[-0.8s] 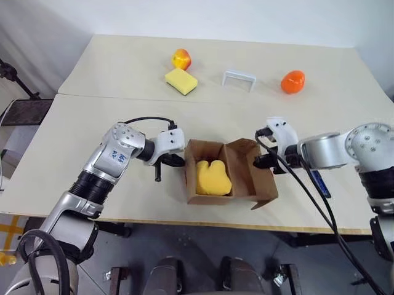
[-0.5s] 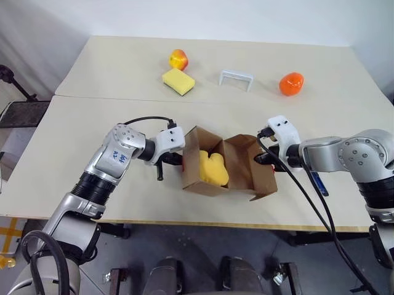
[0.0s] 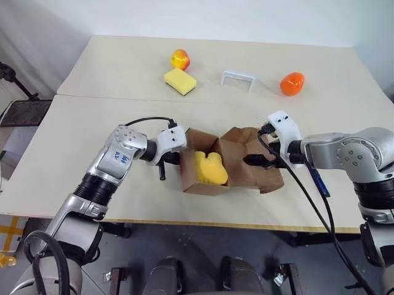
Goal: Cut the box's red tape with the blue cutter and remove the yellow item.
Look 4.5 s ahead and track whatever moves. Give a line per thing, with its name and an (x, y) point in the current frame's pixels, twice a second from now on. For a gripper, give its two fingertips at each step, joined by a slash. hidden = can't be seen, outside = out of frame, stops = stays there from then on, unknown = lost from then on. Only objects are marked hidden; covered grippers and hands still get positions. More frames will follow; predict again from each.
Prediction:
brown cardboard box: (227, 162) (227, 163) (228, 163) (225, 162) (227, 158) (226, 156) (225, 153) (224, 154) (222, 155) (220, 155)
yellow plush toy: (210, 170) (212, 170) (214, 170) (206, 170) (197, 173) (212, 154) (181, 126) (141, 120) (129, 118) (130, 113)
left gripper: (188, 160)/(188, 157) (202, 149)/(200, 135) (216, 138)/(212, 112) (205, 171)/(209, 146) (204, 179)/(207, 163) (220, 151)/(219, 142) (185, 118)/(182, 112) (144, 111)/(139, 105) (130, 127)/(118, 112) (127, 149)/(112, 128)
right gripper: (243, 159)/(263, 146) (262, 153)/(283, 138) (281, 147)/(302, 129) (293, 155)/(316, 138) (289, 151)/(310, 132) (292, 149)/(312, 128) (308, 144)/(324, 116) (309, 139)/(323, 109) (306, 139)/(319, 111) (308, 144)/(320, 117)

